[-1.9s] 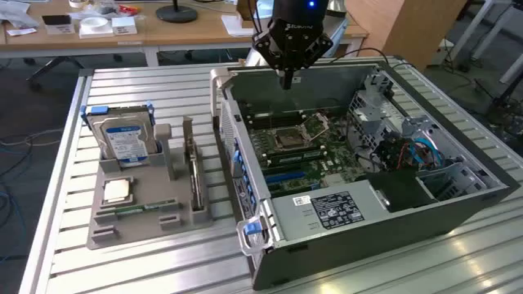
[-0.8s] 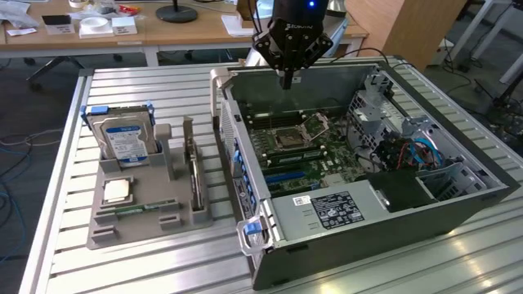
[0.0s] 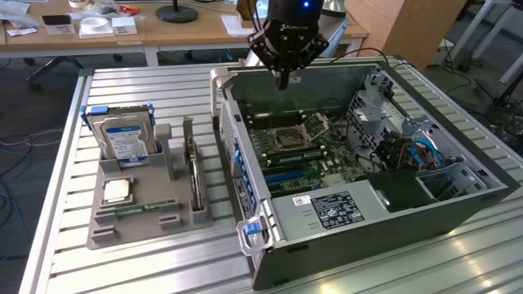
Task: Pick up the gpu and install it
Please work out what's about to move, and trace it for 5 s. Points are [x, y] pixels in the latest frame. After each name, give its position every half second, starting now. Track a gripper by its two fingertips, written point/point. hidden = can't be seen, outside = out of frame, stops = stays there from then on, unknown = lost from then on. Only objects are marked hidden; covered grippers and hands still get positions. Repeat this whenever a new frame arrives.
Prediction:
gripper: [280, 86]/[280, 86] [277, 86]/[277, 86] [274, 87]/[274, 87] [271, 87]/[271, 87] [269, 88]/[269, 88] [267, 88]/[267, 88] [265, 89]/[265, 89] [263, 89]/[263, 89] [260, 90]/[260, 90] [258, 90]/[257, 90] [255, 91]/[255, 91]

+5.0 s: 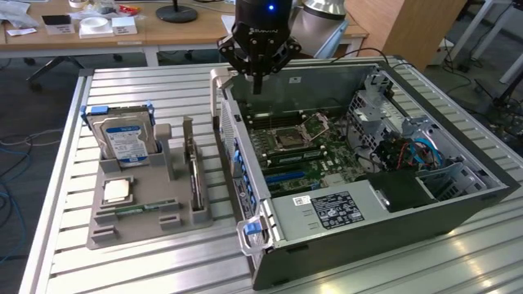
gripper: [255, 91]/[255, 91] [252, 91]/[252, 91] [249, 91]/[249, 91] [246, 92]/[246, 92] [243, 92]/[243, 92] [239, 93]/[239, 93] [233, 94]/[233, 94] [228, 94]/[227, 94] [222, 95]/[222, 95] [216, 96]/[216, 96] [210, 97]/[210, 98]

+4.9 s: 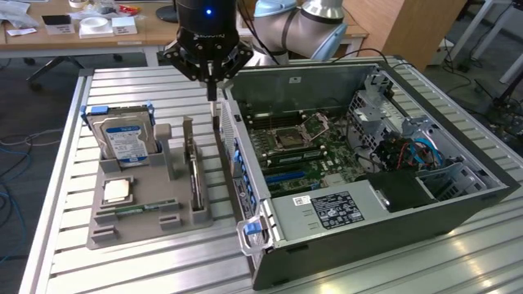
gripper: [211, 97]/[211, 97] [207, 98]/[206, 98] [202, 99]/[202, 99] [200, 99]/[200, 99] [200, 99]/[200, 99] [198, 101]/[198, 101] [189, 103]/[189, 103] [184, 107]/[184, 107] [184, 112]/[184, 112] [184, 117]/[184, 117] [185, 119]/[185, 119]

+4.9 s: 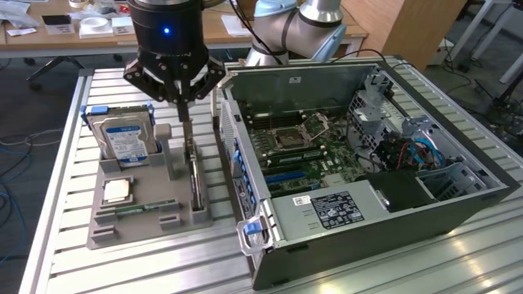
gripper: [185, 118]/[185, 118] [185, 120]/[184, 120] [185, 120]/[184, 120] [184, 121]/[184, 121] [183, 123]/[183, 123] [182, 123]/[182, 123] [182, 123]/[182, 123] [182, 123]/[182, 123] [182, 123]/[181, 123] [188, 123]/[176, 123] [194, 122]/[170, 123]

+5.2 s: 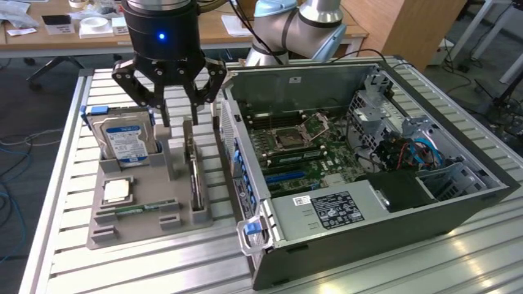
gripper: [194, 122]/[169, 123] [195, 126]/[170, 127] [195, 130]/[170, 131] [196, 134]/[171, 136] [196, 138]/[172, 139] [196, 141]/[173, 143] [197, 145]/[173, 147] [197, 148]/[174, 150] [198, 152]/[175, 153] stops

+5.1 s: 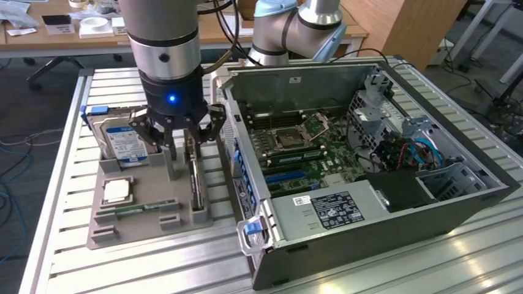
gripper: [199, 154]/[176, 156] [202, 155]/[179, 157] [203, 158]/[181, 160] [203, 161]/[182, 163] [204, 164]/[182, 166] [204, 167]/[183, 169] [204, 169]/[183, 171] stops

